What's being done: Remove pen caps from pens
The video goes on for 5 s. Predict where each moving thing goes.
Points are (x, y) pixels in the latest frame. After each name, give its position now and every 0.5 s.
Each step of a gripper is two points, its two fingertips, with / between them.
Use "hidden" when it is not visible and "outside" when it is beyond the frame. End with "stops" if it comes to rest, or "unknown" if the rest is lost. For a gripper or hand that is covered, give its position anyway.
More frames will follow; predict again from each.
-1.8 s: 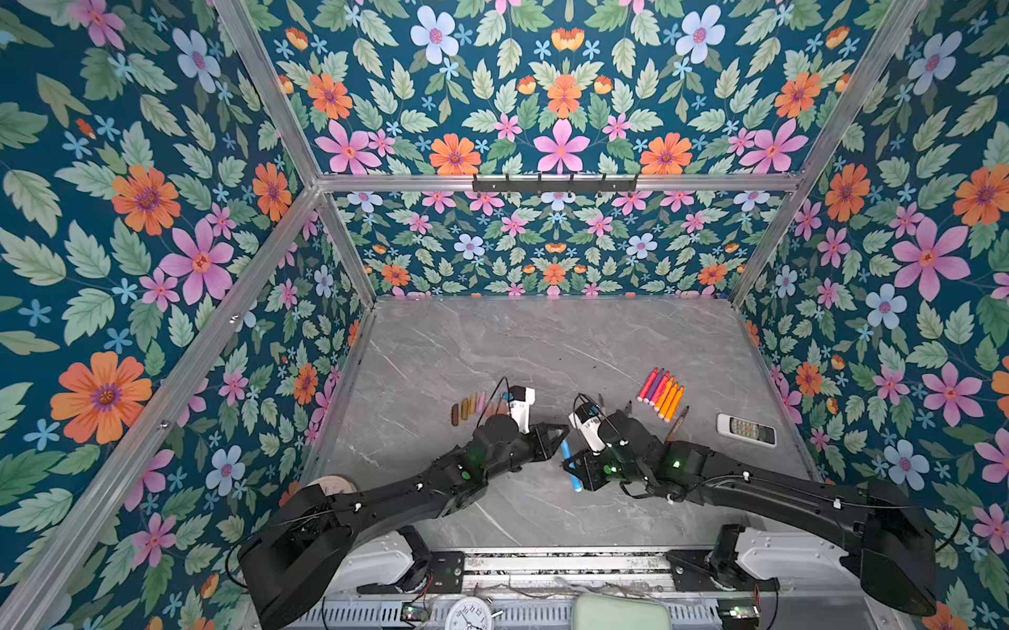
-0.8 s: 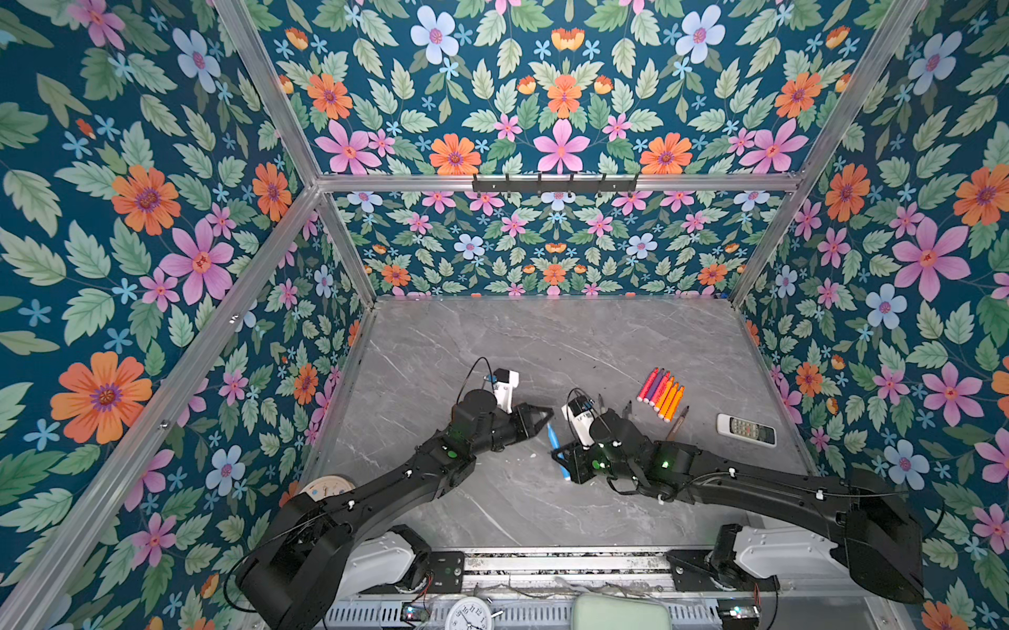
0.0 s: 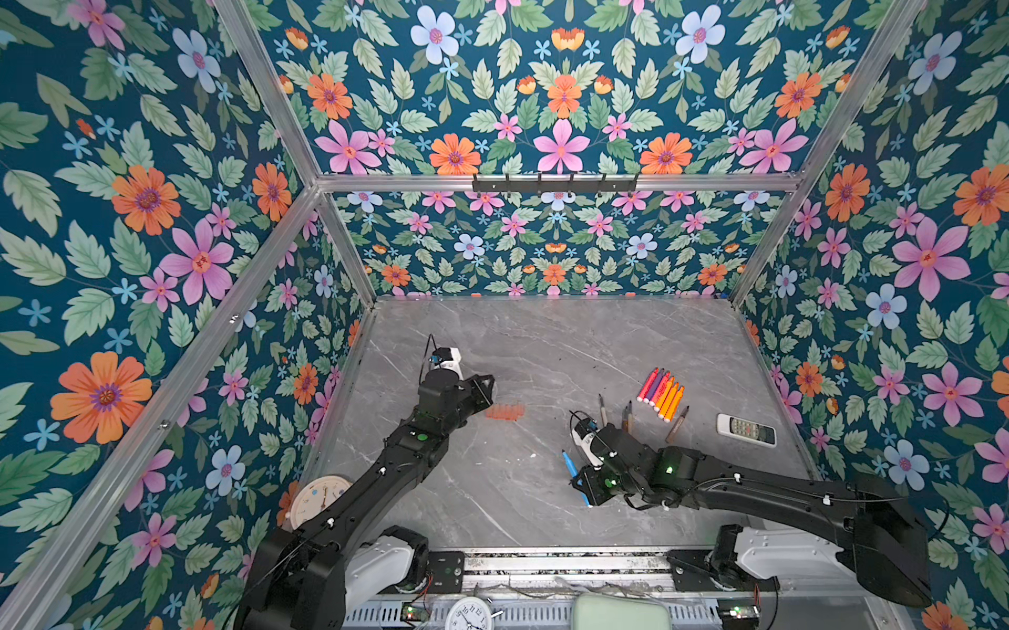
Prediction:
blue pen: (577, 477) (592, 472) (606, 466) (617, 459) (609, 447) (602, 435) (596, 424) (611, 427) (628, 433) stops
robot's left gripper: (490, 380)/(493, 378) (482, 428)/(485, 427) (491, 435)/(494, 434) (485, 441)/(493, 439) (484, 431)/(492, 428) (462, 432)/(474, 429) stops
robot's right gripper: (574, 482)/(577, 481) (576, 482)/(579, 481) (592, 474)/(595, 473) (617, 471)/(620, 470) (628, 464)/(632, 463) (616, 448)/(620, 448) (594, 428)/(597, 428) (607, 426)/(611, 426) (634, 438)/(638, 438) (625, 439)/(629, 439) (617, 435)/(630, 436)

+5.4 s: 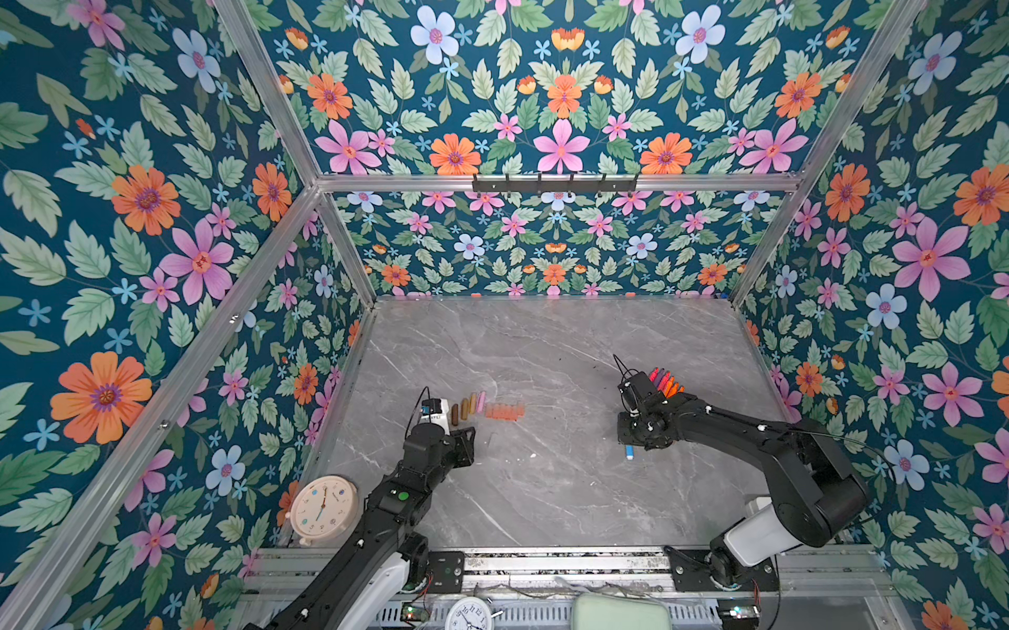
robot's left gripper: (462, 432)/(473, 430) (462, 432)/(473, 430) (430, 425)/(465, 414) (387, 418)/(426, 399) (370, 416)/(412, 394) (382, 403)/(421, 388) (384, 396)/(423, 381) (389, 387)/(428, 378) (388, 385)/(426, 375) (396, 378)/(434, 374) (398, 380)/(436, 376)
robot's right gripper: (622, 435)/(634, 436) (628, 426)/(640, 427) (671, 406)/(688, 408) (680, 419)/(723, 425) (673, 419)/(717, 419) (680, 410)/(726, 412) (704, 400)/(749, 410) (682, 397)/(723, 403) (682, 372)/(721, 378) (672, 381)/(709, 383) (669, 383)/(705, 385)

